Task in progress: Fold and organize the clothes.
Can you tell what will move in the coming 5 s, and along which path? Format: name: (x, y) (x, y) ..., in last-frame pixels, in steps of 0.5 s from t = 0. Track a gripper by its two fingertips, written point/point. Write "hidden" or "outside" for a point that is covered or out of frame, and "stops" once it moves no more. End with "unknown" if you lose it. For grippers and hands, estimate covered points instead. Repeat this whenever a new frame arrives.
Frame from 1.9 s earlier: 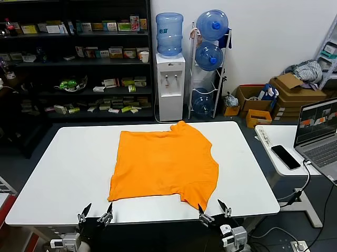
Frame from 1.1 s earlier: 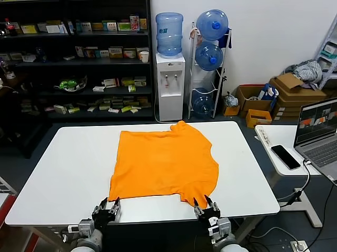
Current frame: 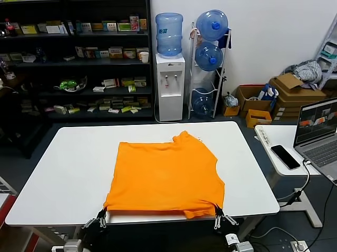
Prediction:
orange T-shirt: (167, 177) (167, 167) (167, 166) (167, 166) (167, 166) (167, 167) (168, 172) (168, 186) stops
left gripper: (104, 208)/(106, 208) (111, 182)/(113, 181) (109, 172)/(115, 172) (103, 180)/(118, 180) (104, 188)/(117, 188) (109, 190)/(115, 190) (109, 195)/(112, 195) (102, 205)/(107, 205) (100, 166)/(116, 165) (108, 159)/(123, 159) (117, 156)/(123, 157)
right gripper: (215, 206)/(217, 205) (211, 178)/(213, 178) (203, 169)/(210, 167) (206, 177)/(220, 175) (212, 184)/(226, 182) (216, 185)/(223, 185) (222, 190)/(225, 190) (229, 202)/(234, 201) (211, 156)/(228, 154) (191, 148)/(207, 146) (190, 151)/(195, 151)

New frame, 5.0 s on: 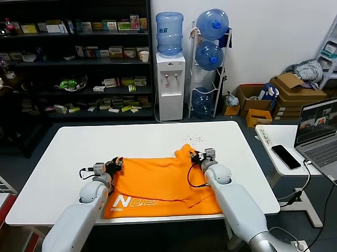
orange T-shirt: (168, 186) (168, 185) (167, 186) (168, 192) (169, 196) (170, 197) (170, 197) (170, 197) (148, 195) (132, 193) (117, 192)
left gripper: (117, 156)/(123, 157) (119, 157)/(122, 157) (117, 158)/(118, 158) (112, 169)/(114, 169) (106, 182)/(115, 183) (105, 191)/(117, 191) (109, 197)/(119, 197) (113, 198)/(115, 197) (87, 189)/(90, 188) (99, 182)/(102, 182) (111, 176)/(113, 175)
right gripper: (190, 151)/(195, 151) (191, 148)/(194, 148) (197, 149)/(199, 149) (208, 165)/(210, 165) (216, 180)/(225, 178) (219, 183)/(236, 181) (223, 184)/(244, 182) (224, 182)/(245, 180) (221, 177)/(242, 176) (219, 178)/(240, 177) (216, 178)/(237, 177)

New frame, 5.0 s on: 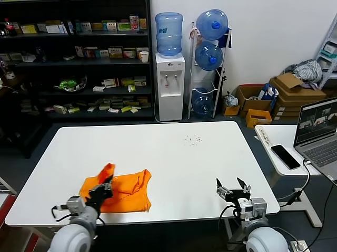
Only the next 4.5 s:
orange T-shirt: (117, 192) (121, 192) (121, 193) (121, 193) (121, 193) (123, 192) (100, 185) (71, 182) (112, 183) (136, 188)
left gripper: (111, 176)/(113, 175) (138, 177)/(141, 177) (105, 177)/(122, 176) (85, 188)/(103, 187) (91, 190)/(104, 189) (97, 187)/(102, 186) (77, 172)/(80, 171) (62, 167)/(65, 166) (123, 169)/(127, 168) (141, 169)/(152, 168)
right gripper: (216, 178)/(237, 177) (213, 177)/(233, 177) (211, 177)/(231, 176) (210, 178)/(231, 177) (211, 178)/(231, 178) (211, 178)/(231, 178) (210, 176)/(229, 175) (209, 176)/(229, 176) (212, 172)/(233, 172) (216, 169)/(235, 168)

